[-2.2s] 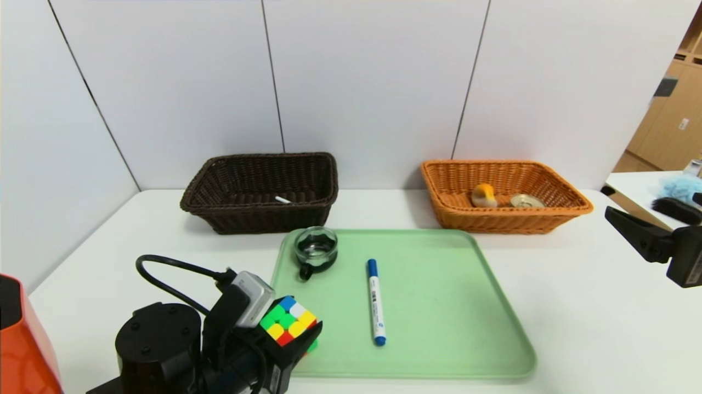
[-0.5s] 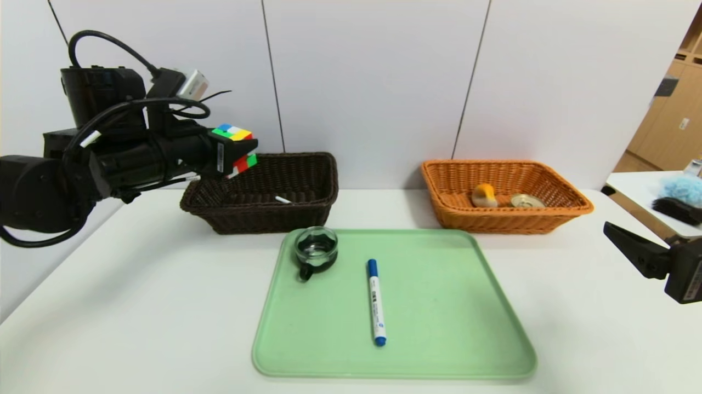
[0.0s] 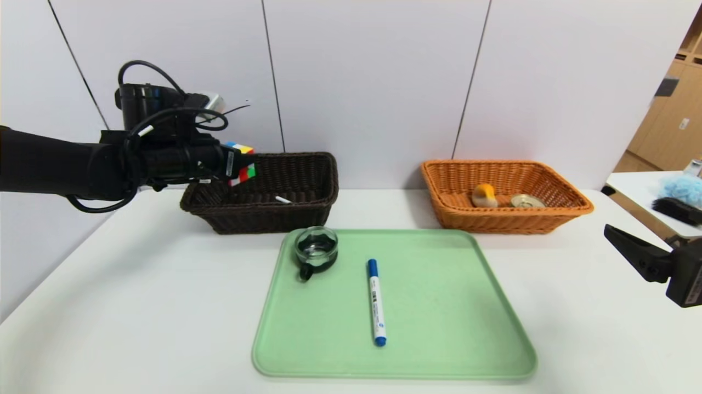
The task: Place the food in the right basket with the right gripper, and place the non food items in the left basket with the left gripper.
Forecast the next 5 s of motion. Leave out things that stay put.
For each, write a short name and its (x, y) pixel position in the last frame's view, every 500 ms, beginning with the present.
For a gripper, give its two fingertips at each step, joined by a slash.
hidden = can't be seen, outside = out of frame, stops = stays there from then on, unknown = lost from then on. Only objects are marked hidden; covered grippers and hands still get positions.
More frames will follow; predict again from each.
multicolored puzzle cube: (236, 163) (238, 176) (238, 181) (236, 198) (234, 200) hidden (234, 200) stops
robot's left gripper: (232, 151)/(254, 157) (236, 166)/(256, 173) (236, 171)/(256, 177) (231, 174)/(255, 183) (226, 159)/(258, 170) (251, 163)/(291, 176) (257, 206)/(302, 228) (274, 233)/(315, 258) (279, 255)/(319, 279) (291, 249)/(330, 272) (297, 245)/(336, 267)
robot's right gripper: (613, 233)/(694, 220) (614, 233)/(696, 220) (615, 233)/(696, 220) (616, 233)/(698, 220) (618, 234)/(700, 221) (618, 239)/(700, 226) (617, 243)/(699, 229) (617, 243)/(698, 230) stops

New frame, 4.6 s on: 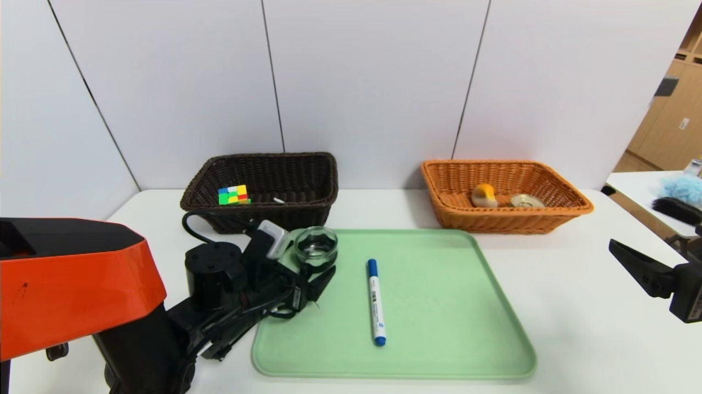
glass cup with black handle: (315, 251) (315, 251) (314, 250) (315, 248) (327, 244) (338, 212) (305, 168) (269, 158) (261, 167) (258, 181) (260, 194)
robot's left gripper: (293, 248)/(332, 271) (298, 244)/(337, 266) (299, 243)/(337, 264) (304, 243)/(332, 258) (319, 243)/(348, 261) (332, 205)/(364, 230) (299, 165)/(327, 185) (256, 154)/(282, 170) (253, 163)/(276, 180) (244, 169)/(270, 187) (243, 153)/(275, 174)
robot's right gripper: (618, 248)/(700, 235) (616, 248)/(698, 236) (614, 249)/(694, 235) (614, 249)/(694, 236) (613, 251)/(693, 237) (612, 252)/(692, 238) (612, 254)/(692, 240) (614, 256)/(693, 242) (616, 261)/(697, 247) stops

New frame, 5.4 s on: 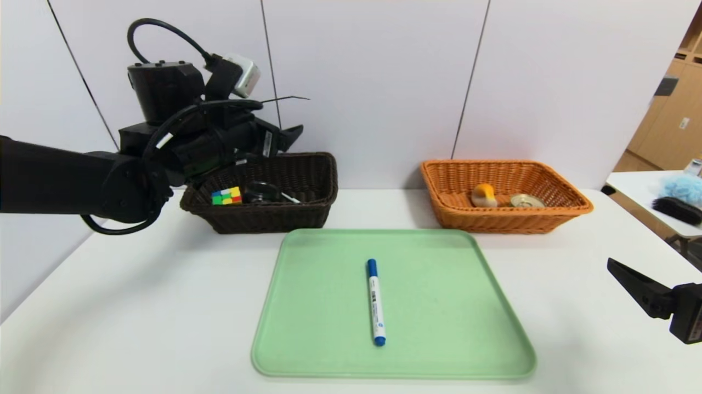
blue and white marker: (376, 302) (376, 302) (376, 302) (376, 302) (376, 302) hidden (351, 256) (312, 198) (266, 159) (260, 163) (261, 169)
robot's left gripper: (253, 110)/(295, 129) (291, 162)/(345, 184) (341, 232)/(401, 256) (356, 265)/(411, 284) (355, 283)/(405, 298) (363, 286)/(384, 292) (370, 285)/(375, 286) (335, 183)/(339, 184) (263, 147)/(267, 148) (264, 153)/(268, 154) (264, 160)/(268, 160)
robot's right gripper: (615, 266)/(693, 252) (619, 265)/(698, 251) (622, 265)/outside (624, 258)/outside (631, 253)/outside (628, 255)/outside (628, 257)/outside (624, 268)/outside (621, 278)/(699, 264) stops

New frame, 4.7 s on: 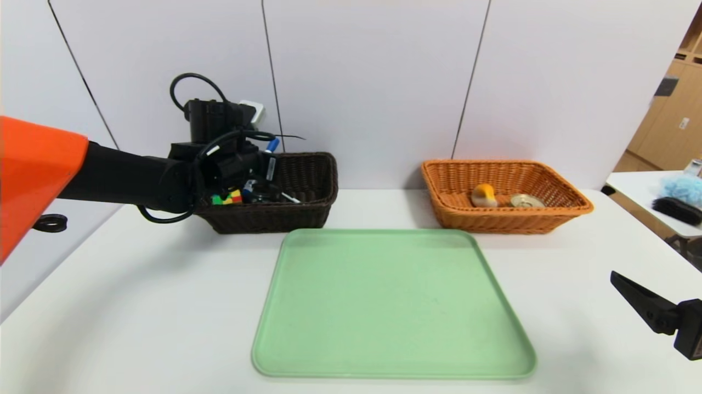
blue and white marker: (261, 165) (260, 169) (275, 180) (300, 200) stops
robot's left gripper: (264, 156)/(268, 157) (265, 160)/(268, 161) (258, 154)/(272, 157) (246, 131)/(277, 137) (199, 84)/(247, 90) (91, 106)/(163, 112) outside/(59, 226) outside/(27, 305) outside/(16, 388) outside outside
robot's right gripper: (619, 279)/(697, 266) (618, 279)/(695, 266) (617, 280)/(694, 266) (617, 279)/(694, 265) (629, 260)/outside (698, 233)/outside outside outside outside outside outside

